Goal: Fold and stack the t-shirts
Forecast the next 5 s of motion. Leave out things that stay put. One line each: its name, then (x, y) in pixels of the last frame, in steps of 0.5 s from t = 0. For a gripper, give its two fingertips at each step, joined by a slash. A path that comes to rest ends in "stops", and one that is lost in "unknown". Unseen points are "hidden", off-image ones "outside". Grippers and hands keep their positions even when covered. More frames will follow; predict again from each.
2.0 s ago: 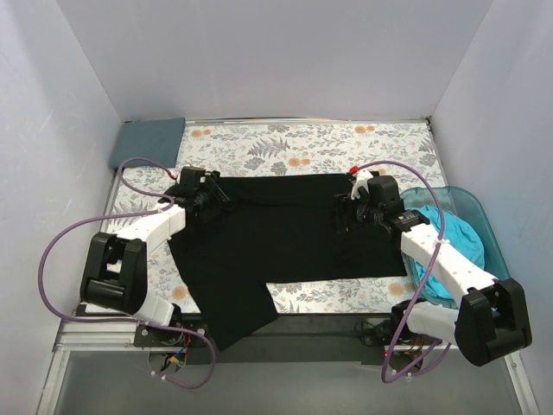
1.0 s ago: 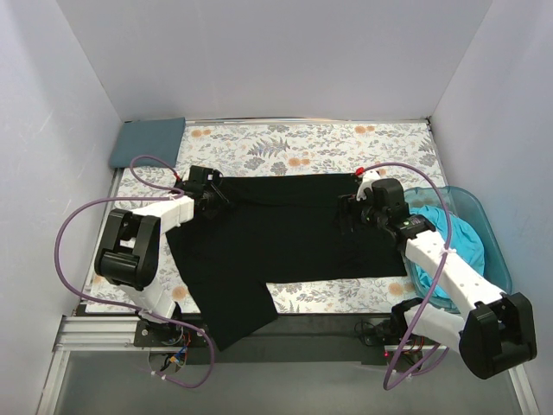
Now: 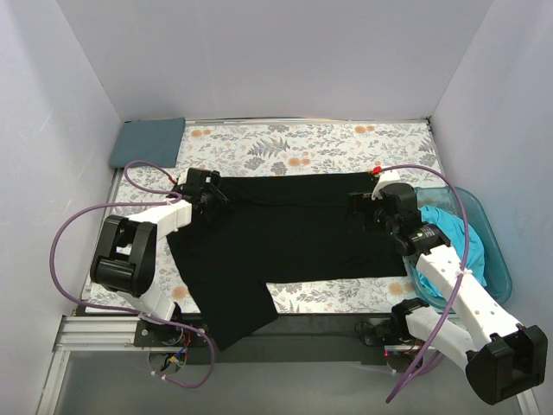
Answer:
robot's left gripper: (224, 209)/(225, 199) (226, 199)/(226, 199) (228, 194)/(228, 194) (234, 224)/(234, 221) (208, 230)/(209, 216) (195, 236)/(198, 227) (200, 233)/(201, 228) (201, 230)/(201, 228) (200, 229)/(200, 229) (203, 238)/(203, 238) (207, 254)/(207, 247)

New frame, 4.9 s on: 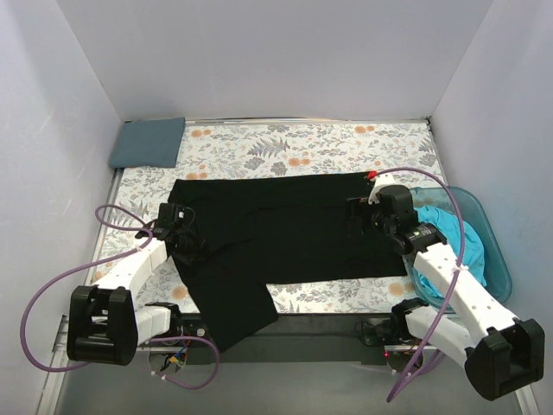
robot's left gripper: (207, 254)/(207, 247) (198, 216)/(199, 207) (199, 206)/(202, 199) (199, 205)/(202, 198) (199, 206)/(202, 200) (198, 209)/(201, 203) (197, 210)/(200, 204) (197, 211)/(200, 205) (194, 203)/(197, 196) (197, 183)/(200, 177) (180, 190)/(181, 185)
robot's right gripper: (347, 221)/(373, 217) (335, 208)/(354, 207) (272, 226)/(285, 226) (250, 232)/(258, 232) (248, 235)/(251, 235) (251, 234)/(251, 234) (255, 236)/(255, 236) (259, 238)/(260, 238) (265, 222)/(279, 219) (343, 173)/(358, 174) (360, 179)/(374, 183)

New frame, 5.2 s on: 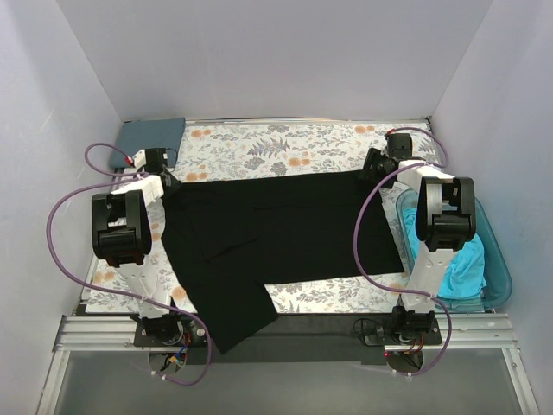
black t-shirt: (270, 241) (270, 241) (270, 241) (270, 241) (270, 241) (272, 220) (272, 210) stops
robot's left gripper: (173, 191)/(174, 185) (171, 183)/(171, 176) (171, 181)/(172, 176) (172, 169)/(174, 160) (198, 199)/(202, 190) (203, 183)/(207, 175) (206, 167)/(213, 155) (181, 180)/(186, 161) (182, 241)/(185, 227) (186, 241)/(189, 230) (186, 235)/(187, 233)
robot's right gripper: (362, 178)/(375, 182) (361, 178)/(374, 182) (361, 177)/(374, 181) (351, 165)/(365, 167) (340, 186)/(355, 187) (344, 176)/(359, 176) (351, 163)/(366, 164) (357, 167)/(376, 167) (354, 223)/(373, 221) (355, 228)/(373, 226) (356, 231)/(374, 229)

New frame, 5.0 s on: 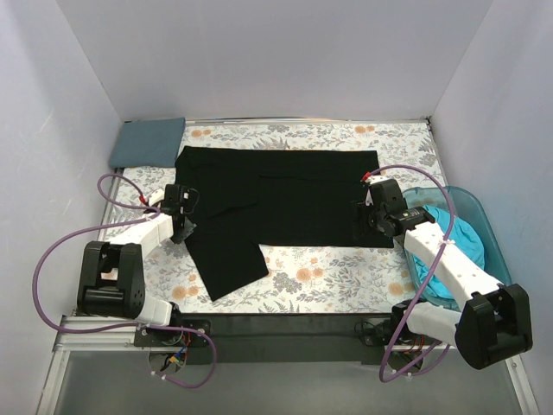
black t-shirt: (271, 207) (266, 213) (260, 219) (258, 221) (259, 221) (259, 221) (259, 211) (259, 202) stops
robot's left gripper: (186, 235)/(186, 234) (168, 246)/(168, 246) (165, 247)/(165, 247) (166, 247)/(166, 247) (166, 247)/(166, 247) (163, 237)/(163, 237) (162, 221)/(162, 221) (167, 203)/(167, 203) (171, 196)/(171, 196) (172, 195)/(172, 195) (174, 194)/(174, 192)
robot's right gripper: (356, 231)/(375, 229) (361, 236)/(379, 236) (367, 252)/(383, 253) (370, 261)/(381, 262) (373, 262)/(375, 262) (376, 260)/(376, 260) (379, 242)/(379, 242) (379, 219)/(379, 219) (376, 211)/(376, 211) stops

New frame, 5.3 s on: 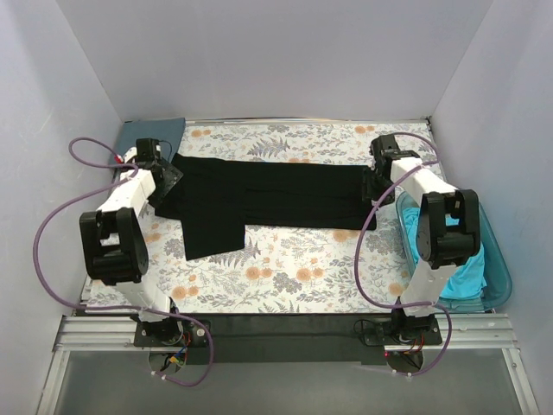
robot's left gripper: (169, 199)/(171, 178) (180, 243)/(183, 217) (192, 265)/(196, 246) (192, 259)/(195, 248) (198, 238)/(198, 238) (208, 181)/(208, 181) (216, 153)/(216, 153) (221, 149)/(221, 149) (217, 147)/(217, 147) (208, 163)/(213, 145) (161, 198)/(162, 177)
robot's right gripper: (366, 204)/(378, 204) (336, 225)/(348, 223) (331, 231)/(343, 228) (330, 231)/(342, 228) (329, 231)/(343, 228) (331, 230)/(345, 227) (331, 227)/(345, 224) (329, 215)/(343, 212) (350, 202)/(364, 201) (349, 198)/(363, 198) (347, 190)/(361, 190)

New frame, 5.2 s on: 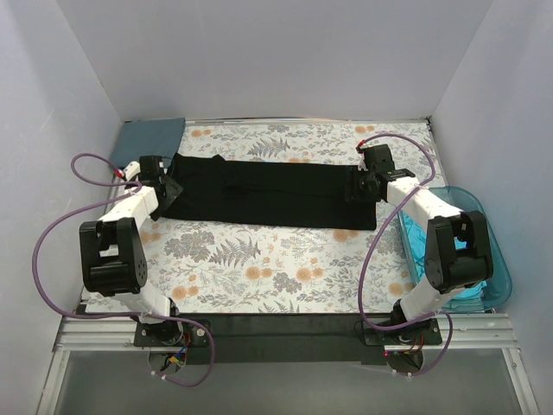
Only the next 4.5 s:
robot's left gripper: (167, 210)/(169, 191) (168, 210)/(169, 203) (167, 215)/(167, 215) (165, 216)/(165, 216) (162, 219)/(162, 219) (160, 219)/(160, 219) (159, 213)/(158, 199) (164, 211)/(164, 199) (163, 211)/(163, 202) (165, 208)/(167, 198)
robot's right gripper: (347, 197)/(360, 197) (350, 201)/(364, 201) (361, 200)/(374, 200) (364, 196)/(376, 194) (366, 195)/(366, 195) (366, 185)/(366, 185) (365, 190)/(365, 190) stops

